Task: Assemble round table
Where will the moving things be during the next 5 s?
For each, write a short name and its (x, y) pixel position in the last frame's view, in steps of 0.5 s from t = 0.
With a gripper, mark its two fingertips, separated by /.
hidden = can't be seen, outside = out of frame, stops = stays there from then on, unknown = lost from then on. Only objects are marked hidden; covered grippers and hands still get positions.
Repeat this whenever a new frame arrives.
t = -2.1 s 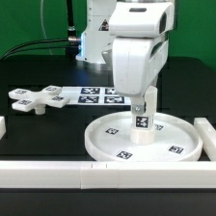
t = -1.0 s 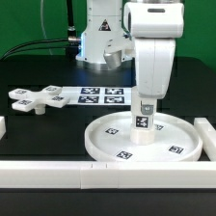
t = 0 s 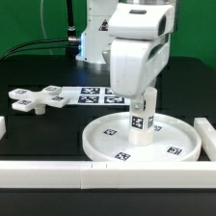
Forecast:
gripper: (140, 110)/(147, 101) (135, 109)/(153, 102) (133, 107)/(157, 104) (133, 105)/(158, 107) (136, 103)/(156, 108) (142, 103)/(151, 110) (146, 103)/(148, 112) (141, 101)/(155, 112) (131, 102)/(161, 108) (126, 104)/(165, 104) (125, 105)/(165, 99)

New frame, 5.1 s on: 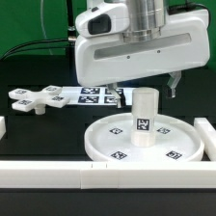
gripper: (126, 106)/(165, 98) (129, 110)/(159, 97) (138, 111)/(156, 96) (141, 111)/(149, 98) (141, 109)/(149, 99) (137, 107)/(155, 100) (133, 105)/(158, 101) (132, 104)/(159, 103) (122, 80)/(161, 77) (115, 82)/(151, 78) (70, 79)/(103, 75)

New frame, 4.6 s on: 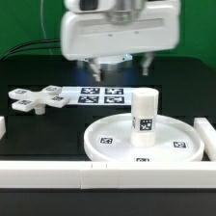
gripper: (103, 80)/(137, 76) (72, 80)/(105, 75) (41, 81)/(72, 76) (23, 77)/(55, 73) (12, 81)/(46, 77) (12, 90)/(45, 88) (15, 93)/(48, 91) (20, 95)/(52, 92) (20, 97)/(52, 93) (20, 99)/(52, 95) (22, 101)/(51, 97)

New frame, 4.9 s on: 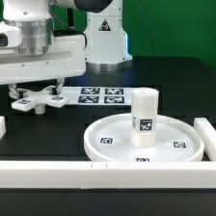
white cross-shaped table base: (39, 99) (38, 98) (49, 94) (72, 86) (88, 78) (121, 64) (148, 65) (153, 69) (151, 72) (150, 75) (150, 80)
gripper: (21, 101)/(51, 97) (25, 100)/(47, 98) (34, 98)/(56, 95) (66, 84)/(92, 83) (70, 83)/(97, 81) (115, 59)/(145, 58) (133, 63)/(162, 63) (137, 67)/(166, 67) (135, 71)/(163, 71) (134, 73)/(163, 73) (135, 78)/(163, 78)

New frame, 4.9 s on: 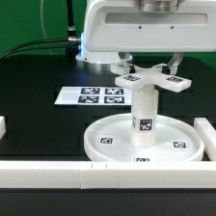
white cross-shaped table base: (150, 80) (149, 82) (148, 84) (148, 84) (148, 84) (147, 83) (147, 83) (147, 84) (146, 84) stops
gripper: (135, 78)/(163, 78) (134, 81)/(163, 81) (133, 83)/(162, 82) (133, 83)/(161, 82) (133, 83)/(162, 83) (136, 82)/(162, 86) (138, 81)/(159, 87) (145, 82)/(150, 87) (149, 82)/(144, 88) (151, 59)/(149, 64) (142, 64)/(158, 67)

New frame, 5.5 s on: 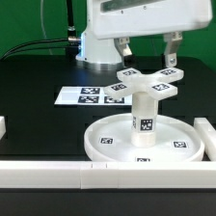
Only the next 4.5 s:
gripper: (133, 66)/(166, 66) (127, 67)/(172, 62) (126, 68)/(165, 62) (124, 68)/(153, 61) (136, 70)/(154, 64) (138, 83)/(153, 74) (137, 85)/(152, 76) (136, 89)/(151, 80) (138, 88)/(149, 81) (135, 87)/(151, 81)

